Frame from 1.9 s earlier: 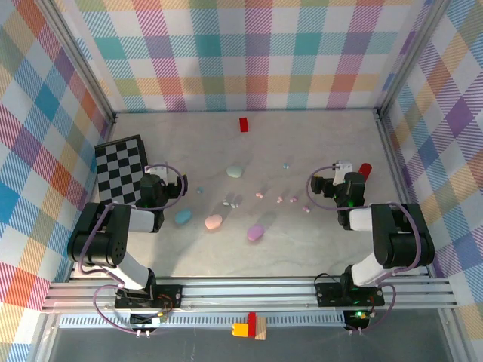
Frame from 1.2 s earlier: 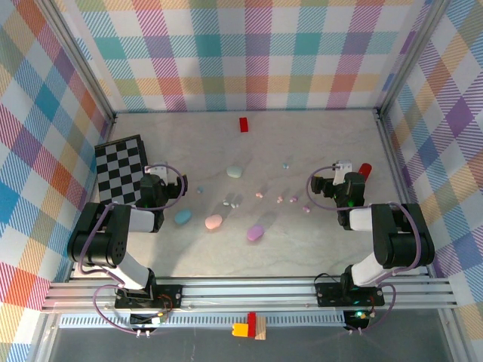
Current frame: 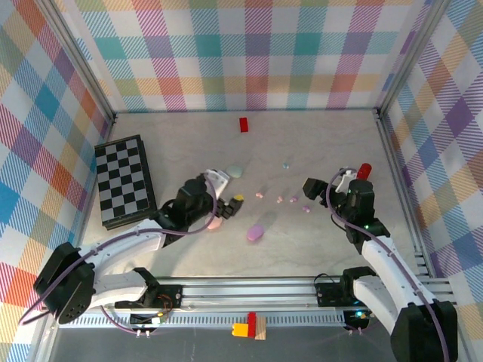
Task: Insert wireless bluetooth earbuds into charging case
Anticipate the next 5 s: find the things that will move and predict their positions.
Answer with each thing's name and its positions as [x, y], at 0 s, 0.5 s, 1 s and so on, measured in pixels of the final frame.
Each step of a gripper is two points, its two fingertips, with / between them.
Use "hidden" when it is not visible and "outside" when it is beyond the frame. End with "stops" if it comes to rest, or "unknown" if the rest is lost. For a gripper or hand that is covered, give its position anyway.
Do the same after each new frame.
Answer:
purple charging case: [255, 233] [255, 233] [255, 233] [255, 233] [255, 233] [262, 225] [267, 222] [270, 219] [274, 206] [275, 187] [276, 175]
robot's left gripper: [217, 177]/[239, 195] [237, 200]/[257, 217] [248, 219]/[262, 237] [249, 226]/[259, 240] [252, 230]/[257, 238] [261, 222]/[265, 231] [268, 216]/[272, 226] [270, 216]/[274, 226] [266, 206]/[275, 227] [266, 181]/[278, 203] [270, 170]/[277, 188]
robot's right gripper: [311, 178]/[331, 184] [293, 201]/[312, 208] [293, 204]/[312, 211] [293, 203]/[313, 212] [293, 201]/[313, 211] [275, 210]/[285, 218] [269, 219]/[275, 223] [270, 216]/[274, 219] [272, 210]/[275, 212] [280, 177]/[280, 181] [282, 165]/[280, 169]

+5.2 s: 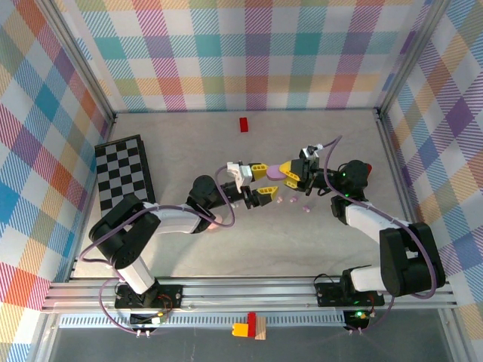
purple charging case: [276, 173] [277, 173] [277, 174] [278, 175] [278, 180] [276, 185] [275, 189] [273, 189] [271, 190] [265, 190] [259, 189]
robot's left gripper: [273, 170]/[278, 187] [277, 170]/[281, 182] [278, 170]/[281, 183] [279, 174]/[282, 184] [280, 180]/[282, 189] [276, 185]/[278, 194] [276, 188]/[277, 197] [275, 190]/[276, 199] [273, 192]/[274, 201] [260, 187]/[261, 196] [255, 187]/[257, 196]
robot's right gripper: [283, 164]/[281, 168] [282, 165]/[281, 169] [282, 165]/[281, 169] [283, 167]/[281, 171] [285, 161]/[284, 174] [290, 174]/[306, 170] [276, 195]/[294, 173] [278, 182]/[299, 161] [277, 179]/[298, 158] [305, 163]/[328, 158] [300, 189]/[313, 194]

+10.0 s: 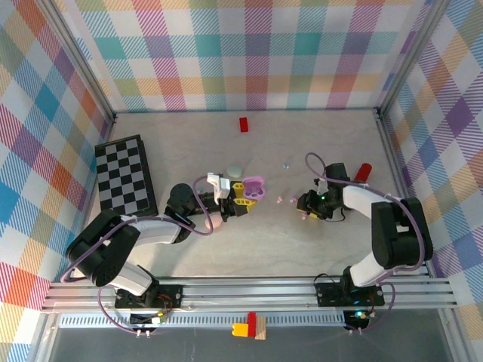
purple charging case: [254, 189] [254, 189] [254, 190] [254, 189] [253, 187] [252, 186] [252, 186] [251, 185] [245, 185] stops
purple earbud: [304, 216] [302, 216] [301, 215] [300, 208] [271, 192] [257, 189] [255, 189] [254, 187] [250, 187] stops
robot's left gripper: [255, 190]/[256, 199] [255, 191]/[256, 200] [255, 191]/[256, 200] [254, 190]/[256, 199] [253, 187]/[255, 196] [253, 187]/[255, 195] [253, 187]/[255, 196] [251, 186]/[253, 194] [246, 185]/[248, 193] [245, 187]/[247, 196] [244, 188]/[246, 197]
robot's right gripper: [301, 208]/[310, 212] [302, 210]/[309, 213] [303, 213]/[307, 214] [303, 202]/[307, 203] [277, 179]/[281, 178] [261, 181]/[265, 179] [260, 183]/[263, 180] [265, 187]/[274, 180] [295, 186]/[305, 188] [293, 199]/[301, 204] [290, 190]/[298, 194]

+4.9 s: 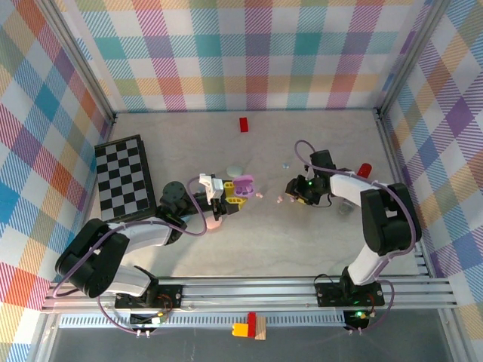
purple charging case: [243, 187] [239, 186] [228, 178] [216, 171] [216, 169] [223, 172] [242, 169] [254, 169] stops
purple earbud: [248, 189] [244, 188] [233, 180] [221, 173] [221, 171] [228, 173] [247, 171] [258, 171] hidden hidden hidden
purple earbud: [294, 199] [294, 198] hidden hidden hidden hidden hidden [258, 171] [251, 170] stops
robot's left gripper: [244, 188]/[246, 197] [240, 186]/[242, 195] [218, 172]/[223, 180] [211, 170]/[217, 177] [212, 170]/[217, 178] [221, 174]/[225, 182] [244, 170]/[248, 178] [256, 170]/[259, 178] stops
robot's right gripper: [290, 191]/[299, 196] [293, 188]/[303, 192] [293, 189]/[303, 188] [293, 194]/[300, 192] [294, 193]/[297, 192] [291, 187]/[295, 187] [279, 170]/[282, 171] [257, 163]/[260, 164] [252, 163]/[256, 163] stops

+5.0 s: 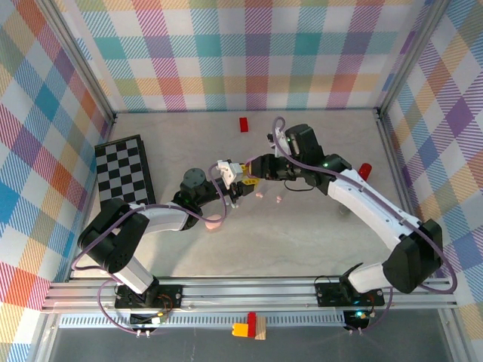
purple charging case: [255, 168] [254, 170] [254, 171] [254, 169] [255, 168] [261, 164] [264, 166] [265, 168] stops
robot's left gripper: [256, 170]/[260, 178] [255, 170]/[259, 179] [254, 171]/[258, 180] [254, 168]/[258, 176] [254, 166]/[258, 175] [246, 161]/[259, 185] [232, 175]/[247, 199] [220, 188]/[234, 211] [207, 206]/[218, 229] [208, 219]/[215, 233] [214, 218]/[218, 225]
robot's right gripper: [253, 165]/[258, 165] [255, 156]/[264, 155] [254, 154]/[262, 153] [265, 159]/[275, 163] [257, 159]/[260, 164] [265, 159]/[267, 161] [270, 162]/[273, 165] [268, 162]/[274, 167] [271, 155]/[282, 162] [275, 161]/[287, 168] [276, 164]/[288, 171]

